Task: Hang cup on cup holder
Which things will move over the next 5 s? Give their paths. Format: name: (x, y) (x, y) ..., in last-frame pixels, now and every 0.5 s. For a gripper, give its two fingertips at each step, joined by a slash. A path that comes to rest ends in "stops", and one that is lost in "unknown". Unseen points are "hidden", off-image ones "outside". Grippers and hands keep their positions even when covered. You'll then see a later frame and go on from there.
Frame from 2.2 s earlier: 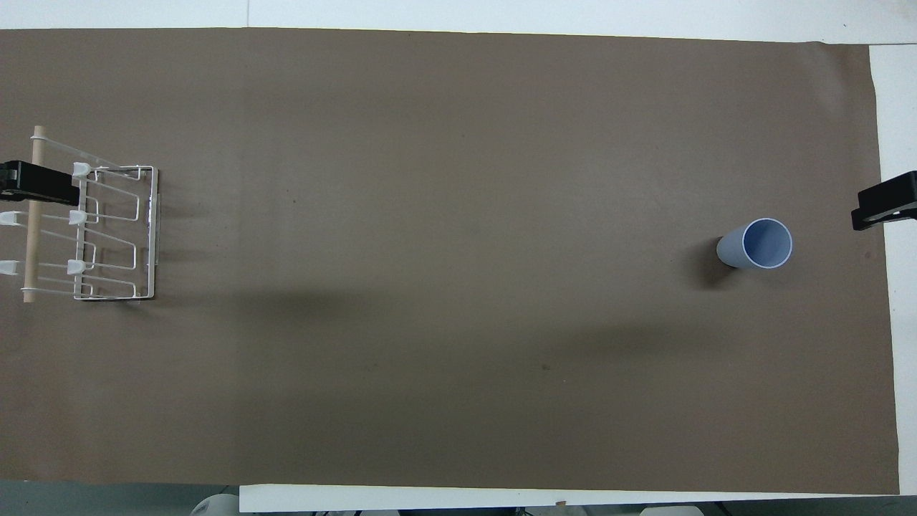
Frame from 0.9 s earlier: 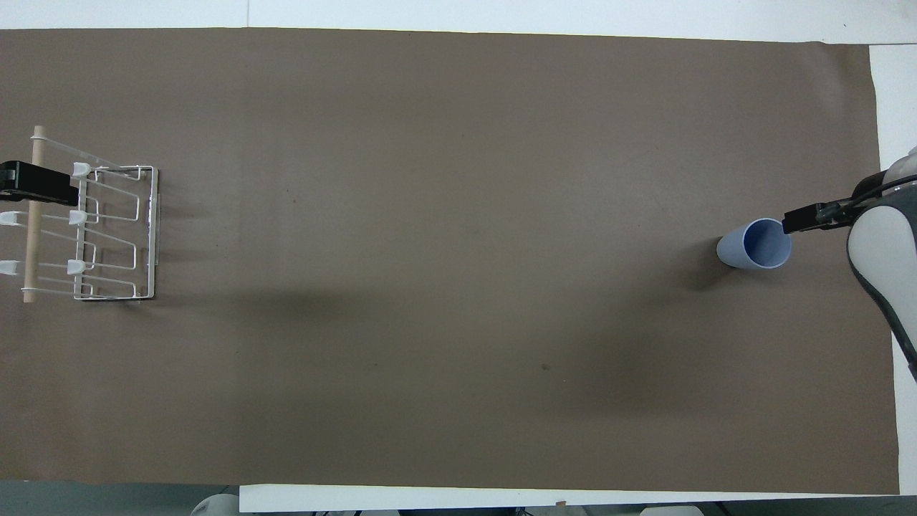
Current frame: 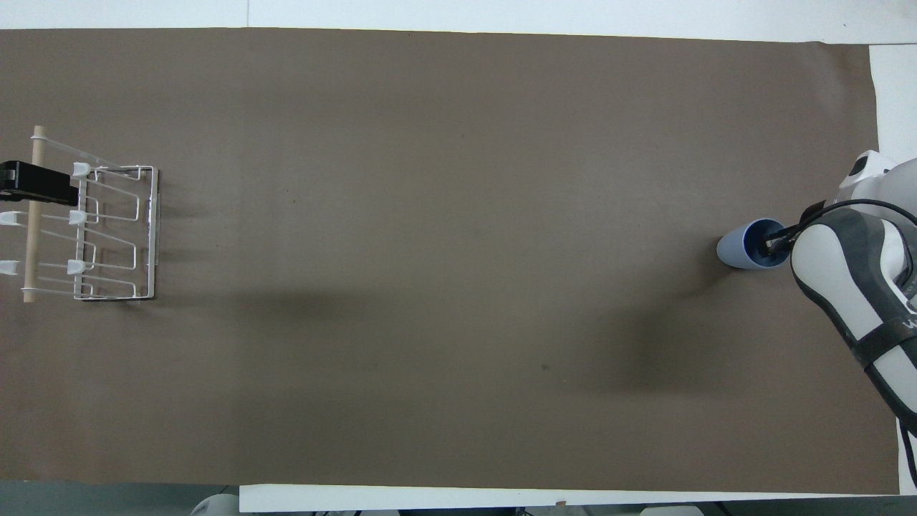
blue cup: (755, 244) (762, 237) (689, 215) (534, 195) (417, 185) (406, 188) (398, 195) (398, 194) (394, 191) (319, 198) (168, 169)
robot's left gripper: (69, 196)/outside (69, 196)/outside (70, 199)/outside (79, 204)/outside (181, 188)/(123, 231) (346, 164)/(326, 234) (389, 154)/(379, 223) (406, 166)/(400, 224) (404, 160)/(399, 218) (322, 170)/(315, 223) (178, 150)/(160, 200)
robot's right gripper: (775, 246)/(757, 251) (778, 237)/(776, 237) (702, 225)/(701, 225) (517, 197)/(516, 196) (426, 213)/(424, 211) (415, 217)/(414, 215) (410, 222)/(409, 219) (410, 222)/(409, 219) (418, 227)/(407, 202) (587, 211)/(555, 165) (774, 209)/(710, 187)

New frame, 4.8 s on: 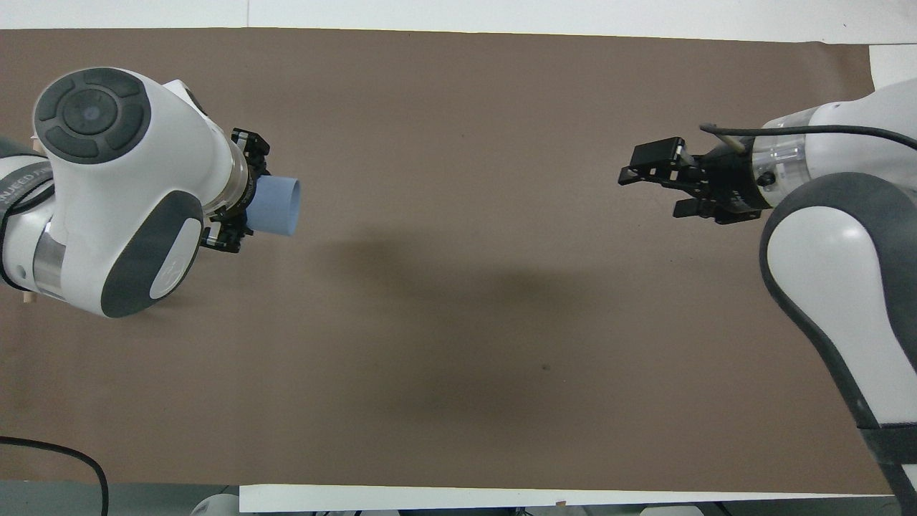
blue cup: (259, 204) (63, 130) hidden hidden hidden hidden hidden hidden hidden (107, 183) (107, 183)
robot's left gripper: (258, 175)/(244, 226) (87, 117)/(63, 168) (24, 90)/outside (50, 111)/(26, 158) (48, 116)/(23, 162) (24, 108)/outside (41, 121)/(15, 166) (62, 129)/(39, 173) (77, 128)/(51, 179) (50, 107)/(18, 162) (47, 114)/outside
robot's right gripper: (673, 209)/(623, 179) (890, 219)/(813, 203) outside/(843, 218) outside/(847, 226) stops

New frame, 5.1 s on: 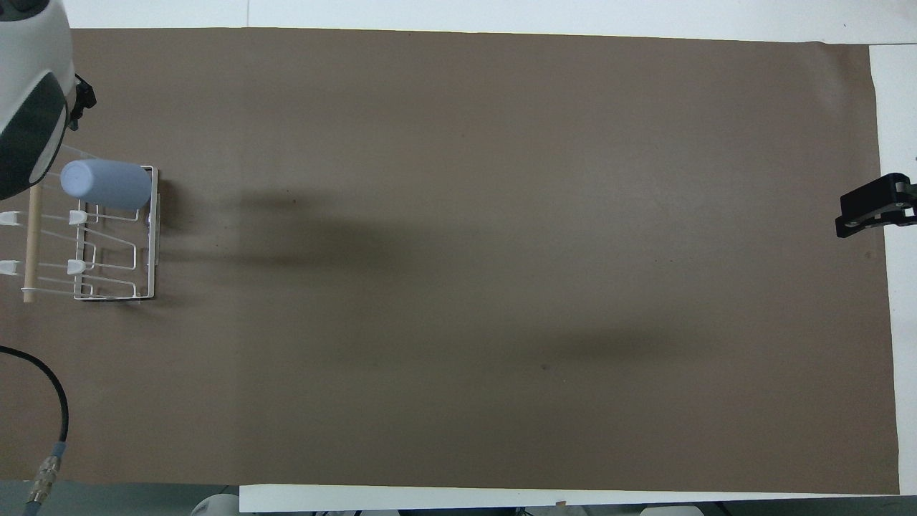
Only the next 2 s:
robot's left gripper: (70, 128)/(9, 173) (94, 154)/(27, 192) (83, 175)/(4, 182) (71, 172)/outside (81, 194)/(1, 200)

